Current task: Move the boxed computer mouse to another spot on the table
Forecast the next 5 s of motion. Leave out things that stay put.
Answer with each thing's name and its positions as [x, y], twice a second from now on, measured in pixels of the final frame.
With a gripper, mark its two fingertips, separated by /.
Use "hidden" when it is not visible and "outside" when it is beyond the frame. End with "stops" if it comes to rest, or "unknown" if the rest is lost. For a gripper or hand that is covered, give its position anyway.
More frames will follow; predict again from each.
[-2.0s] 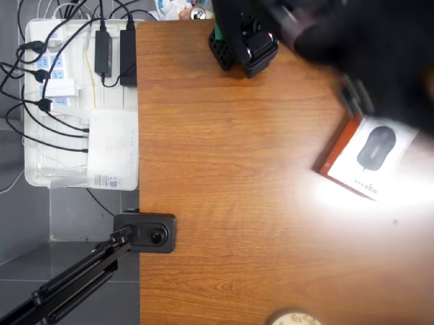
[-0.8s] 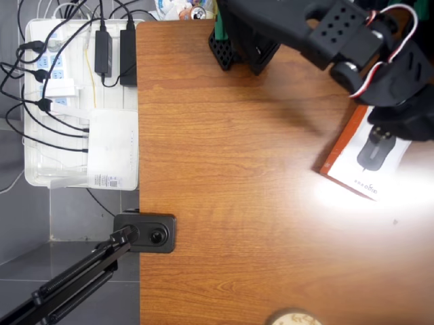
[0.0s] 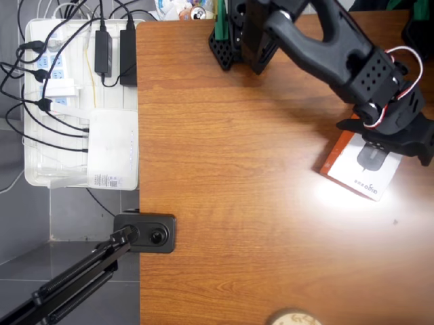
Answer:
boxed computer mouse: [372, 149] [372, 149] [378, 153] [316, 171] [236, 192] [203, 179] [202, 162] [203, 171] stops
black robot gripper: [337, 125]/[426, 165] [330, 124]/[411, 163] [346, 134]/[408, 164] [302, 148]/[337, 184] [242, 162]/[247, 209] [214, 151]/[208, 200] [209, 138]/[201, 188] [200, 156]/[188, 217] [204, 154]/[192, 196] [221, 116]/[216, 126] outside

